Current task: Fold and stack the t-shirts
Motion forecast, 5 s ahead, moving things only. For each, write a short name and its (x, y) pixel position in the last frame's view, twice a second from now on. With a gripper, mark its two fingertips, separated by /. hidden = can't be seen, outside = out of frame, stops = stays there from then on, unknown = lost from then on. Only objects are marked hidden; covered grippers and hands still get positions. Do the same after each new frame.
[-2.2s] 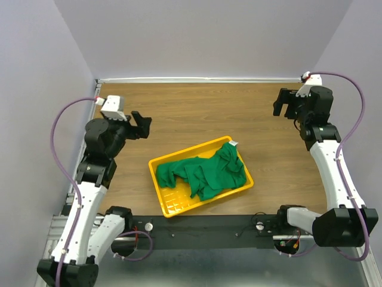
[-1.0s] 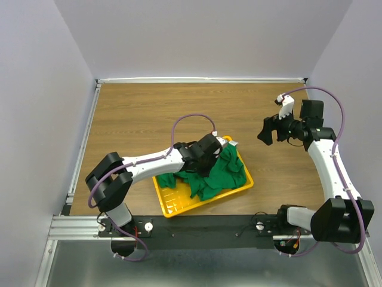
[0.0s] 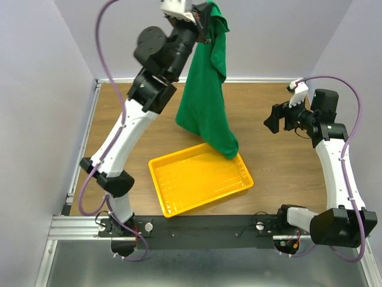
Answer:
green t-shirt: (208, 97) (201, 87) (194, 76) (192, 66) (192, 64) (192, 86) (196, 108) (199, 123) stops
yellow plastic tray: (201, 176) (201, 176) (201, 176) (201, 176) (201, 176) (201, 176) (201, 176) (201, 176) (201, 176) (180, 168) (140, 136)
robot's left gripper: (209, 1)/(209, 1) outside outside outside outside (205, 12)/(205, 12) (194, 85)/(207, 85) (130, 113)/(148, 108) (121, 130)/(136, 123) (107, 122)/(123, 115) (82, 115)/(98, 109)
robot's right gripper: (265, 122)/(282, 115) (263, 125)/(280, 118) (253, 136)/(264, 126) (239, 145)/(247, 135) (240, 146)/(249, 137) (242, 148)/(252, 139) (244, 155)/(252, 143) (216, 170)/(208, 154) (194, 155)/(191, 145) (192, 154)/(192, 153) (162, 126)/(163, 125)

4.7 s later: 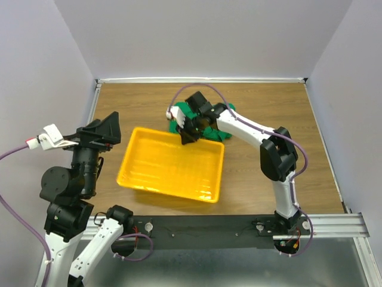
green t-shirt: (199, 123) (199, 123) (199, 123) (199, 123) (199, 123) (199, 123) (199, 123) (199, 123) (199, 123) (209, 106) (219, 89)
yellow plastic tray: (172, 165) (130, 128) (116, 123) (117, 124) (118, 124) (117, 119) (109, 109) stops
robot's left gripper: (99, 118)/(115, 111) (81, 116)/(96, 109) (93, 121)/(106, 114) (136, 120)/(152, 112) (142, 126)/(152, 124) (142, 121)/(143, 121) (132, 110)/(137, 111) (133, 82)/(149, 83) (171, 140)/(182, 139) (181, 133)/(181, 133) (141, 45)/(141, 45)
robot's right gripper: (182, 143)/(182, 143) (155, 124)/(156, 123) (130, 113)/(136, 112) (189, 98)/(197, 89) (231, 124)/(242, 117) (237, 124)/(249, 117) (238, 125)/(250, 118) (236, 127)/(246, 120) (227, 115)/(230, 114) (231, 111)/(231, 111) (286, 33)/(286, 33)

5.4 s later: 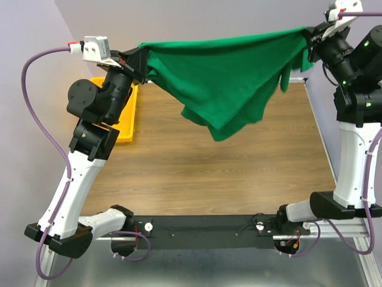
green t-shirt: (227, 75) (230, 67) (233, 60) (233, 94) (231, 138) (231, 165) (232, 165) (234, 135) (231, 117) (228, 118) (225, 123)
robot's left gripper: (146, 44)/(146, 44) (160, 50)/(160, 50) (188, 13)/(188, 13) (174, 108)/(180, 110) (166, 132)/(177, 133) (161, 156)/(173, 152) (162, 167)/(172, 161) (171, 119)/(171, 119) (151, 92)/(166, 88) (124, 105)/(144, 101) (123, 125)/(141, 119)
robot's right gripper: (305, 28)/(305, 28) (302, 44)/(302, 44) (297, 29)/(297, 29) (285, 127)/(293, 119) (258, 147)/(271, 134) (249, 123)/(261, 119) (248, 119)/(252, 118) (256, 96)/(256, 96) (261, 99)/(274, 95) (202, 143)/(207, 132) (203, 134)/(203, 134)

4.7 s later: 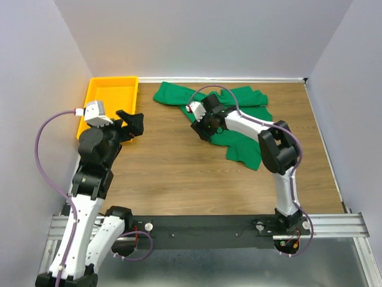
green t-shirt: (228, 118) (222, 126) (210, 144) (209, 146) (209, 146) (208, 154) (205, 161) (205, 161) (205, 161) (205, 162) (202, 159)
robot's left gripper: (123, 119)/(141, 114) (127, 125)/(143, 120) (150, 139)/(161, 135) (165, 156)/(175, 152) (165, 157)/(175, 153) (165, 158)/(174, 154) (160, 163)/(171, 155) (148, 163)/(160, 154) (146, 165)/(157, 156) (143, 164)/(155, 155) (144, 159)/(150, 155)
robot's right gripper: (201, 138)/(207, 130) (199, 137)/(199, 137) (227, 133)/(236, 129) (213, 146)/(217, 137) (215, 159)/(220, 152) (214, 166)/(214, 166) (229, 205)/(222, 194) (245, 113)/(253, 112) (234, 108)/(239, 109) (234, 109)/(235, 109) (233, 109)/(234, 109)

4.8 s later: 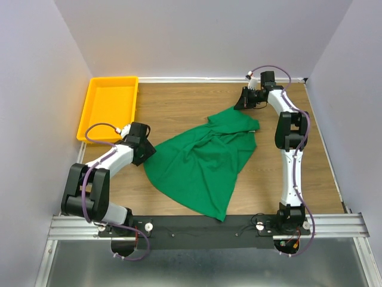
green t-shirt: (204, 162) (198, 152) (205, 106) (223, 85) (224, 137) (219, 161) (218, 151) (218, 140) (218, 141) (218, 143) (218, 145)
robot's left gripper: (143, 160)/(152, 153) (146, 154)/(146, 154) (114, 81)/(114, 81) (81, 45)/(81, 45) (138, 78)/(138, 78) (165, 116)/(165, 116) (163, 103)/(163, 103) (159, 94)/(159, 94) (162, 102)/(162, 102) (158, 101)/(158, 101) (157, 107)/(157, 107)
robot's right gripper: (233, 109)/(234, 109) (235, 111)/(235, 111) (272, 46)/(272, 46) outside (303, 35)/(303, 35) (251, 105)/(251, 105) (250, 85)/(250, 85) (255, 79)/(255, 79) (257, 81)/(257, 81) (256, 92)/(256, 92) (260, 95)/(260, 95)

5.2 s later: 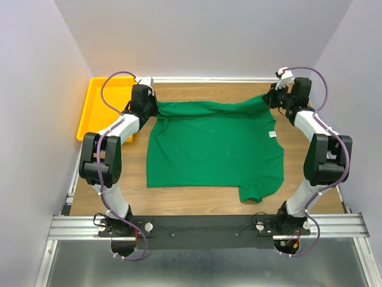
robot's left gripper: (157, 108)/(157, 108) (154, 108)/(154, 108) (153, 108)/(153, 108) (154, 101)/(154, 101) (157, 98)/(157, 98) (153, 102)/(159, 102) (150, 93)/(158, 93) (160, 99)/(167, 97) (165, 98)/(166, 98) (165, 101)/(165, 101) (156, 93)/(156, 93)
robot's right gripper: (263, 97)/(263, 97) (268, 97)/(268, 97) (268, 97)/(268, 97) (268, 97)/(268, 97) (266, 93)/(266, 93) (266, 93)/(266, 93) (270, 93)/(270, 93) (270, 93)/(270, 93) (269, 93)/(269, 93) (269, 94)/(269, 94) (270, 90)/(270, 90)

